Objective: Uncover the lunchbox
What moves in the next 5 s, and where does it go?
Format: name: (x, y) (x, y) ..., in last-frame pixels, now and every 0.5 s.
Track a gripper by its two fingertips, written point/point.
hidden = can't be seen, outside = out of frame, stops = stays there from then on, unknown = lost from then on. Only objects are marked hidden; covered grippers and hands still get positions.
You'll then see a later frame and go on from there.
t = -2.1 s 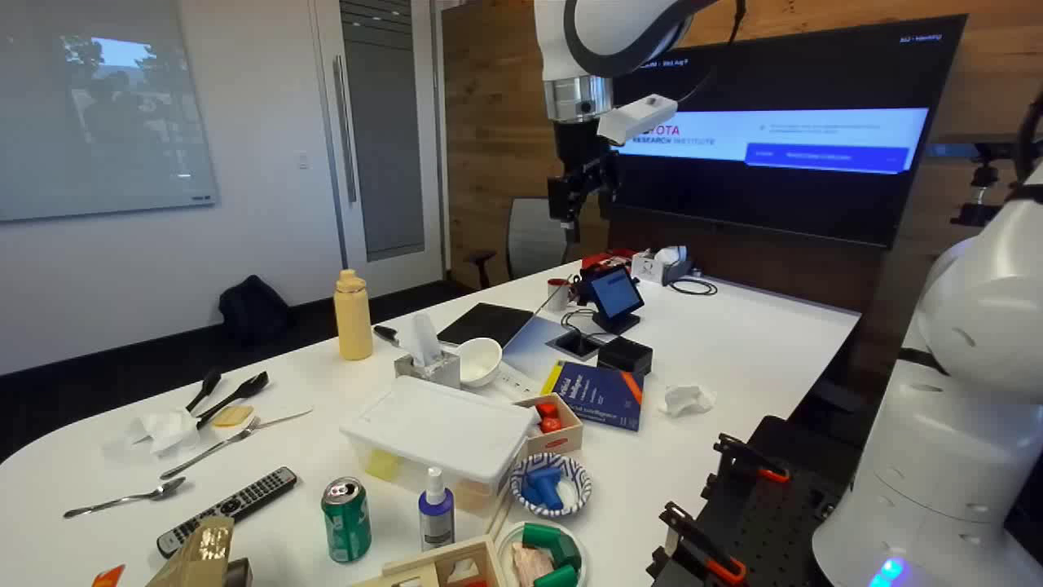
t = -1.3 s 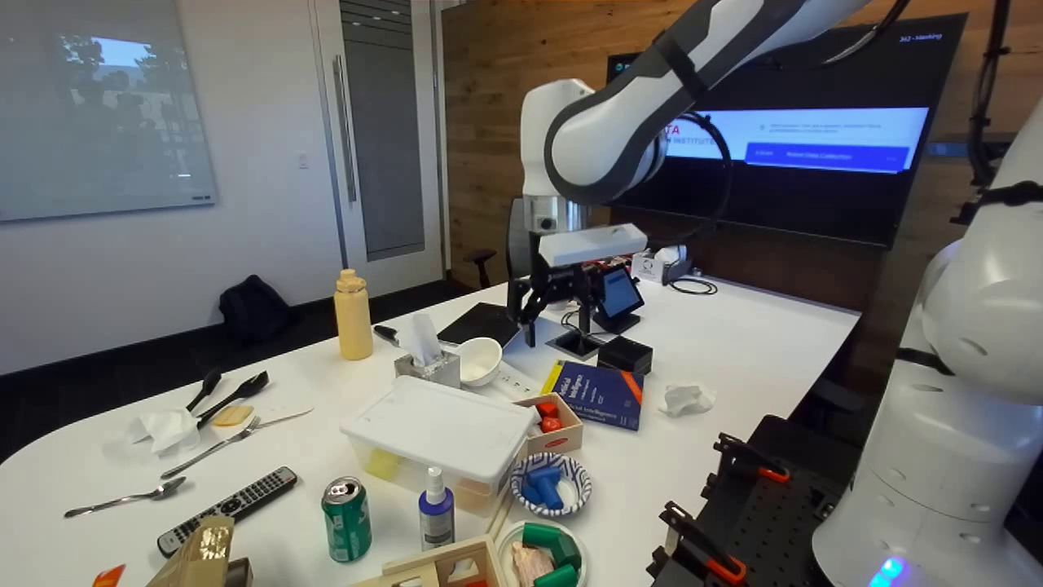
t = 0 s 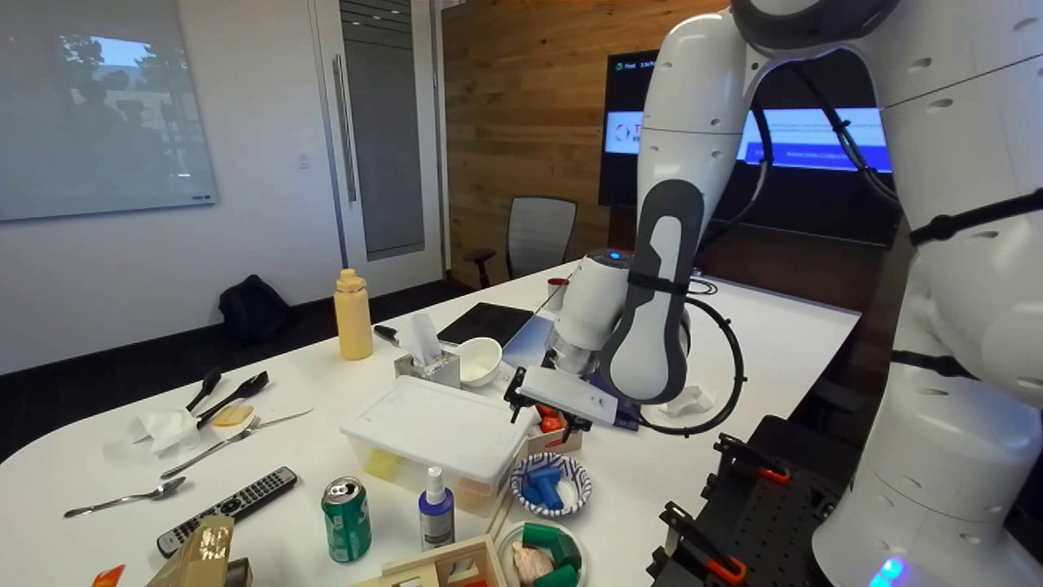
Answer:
gripper: (561, 434)/(515, 417) (532, 441)/(488, 420) (524, 441)/(481, 418) (531, 444)/(489, 420) (530, 448)/(489, 425) (535, 452)/(495, 428) (538, 459)/(498, 436) (517, 452)/(498, 441) (514, 452)/(498, 442) (510, 460)/(493, 450) (511, 462)/(493, 453)

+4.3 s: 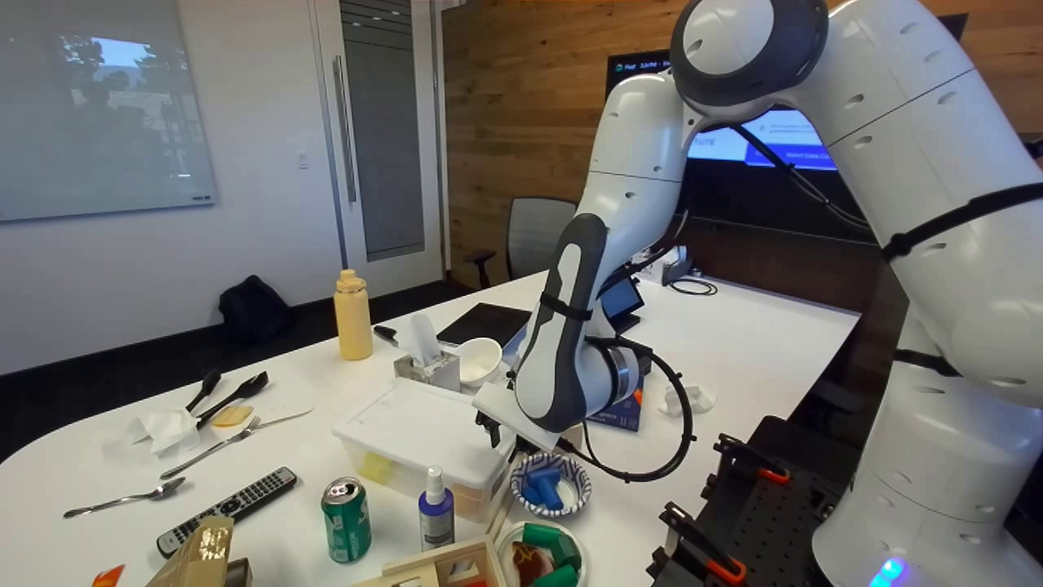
white lunchbox lid: (433, 429) (427, 430) (421, 432) (411, 431) (407, 435) (407, 435) (407, 435) (407, 435) (399, 432) (384, 428) (373, 424)
gripper: (511, 456)/(494, 445) (511, 463)/(493, 453) (512, 452)/(492, 445) (506, 422)/(487, 415) (497, 409)/(478, 401) (505, 435)/(474, 423) (515, 442)/(469, 425) (504, 449)/(459, 432) (486, 450)/(442, 432) (464, 451)/(421, 431) (446, 457)/(404, 437)

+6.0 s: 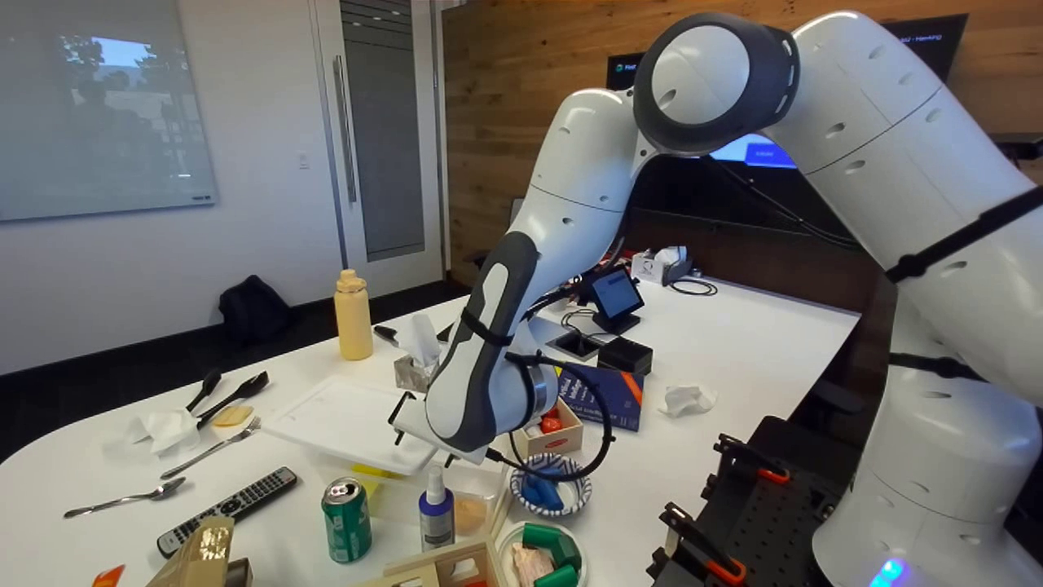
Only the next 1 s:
gripper: (446, 459)/(401, 439) (480, 427)/(432, 411) (479, 387)/(424, 381)

